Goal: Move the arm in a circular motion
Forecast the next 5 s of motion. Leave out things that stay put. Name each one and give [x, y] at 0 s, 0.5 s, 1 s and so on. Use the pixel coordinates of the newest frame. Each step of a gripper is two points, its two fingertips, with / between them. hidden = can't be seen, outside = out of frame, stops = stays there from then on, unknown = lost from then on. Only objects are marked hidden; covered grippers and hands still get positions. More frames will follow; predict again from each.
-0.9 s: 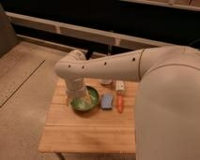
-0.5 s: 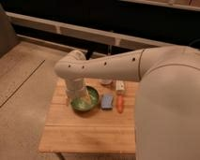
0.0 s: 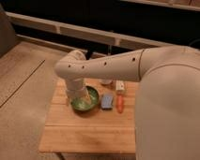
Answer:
robot's right gripper: [70, 105]/[89, 103] [70, 105]/[89, 103] [70, 105]/[89, 103] [71, 98]/[90, 96] [76, 75]/[93, 71] [80, 77]/[98, 72] [95, 72]/[111, 67] [87, 67]/[101, 62] [72, 73]/[86, 67] [70, 81]/[86, 74] [95, 78]/[112, 73]

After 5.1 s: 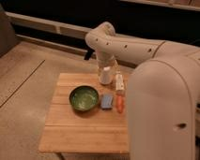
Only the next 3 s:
robot's right gripper: [98, 76]/[116, 72] [94, 70]/[109, 64] [74, 74]/[88, 67] [64, 80]/[80, 74] [89, 82]/[106, 76] [97, 73]/[114, 68] [76, 76]/[91, 69]

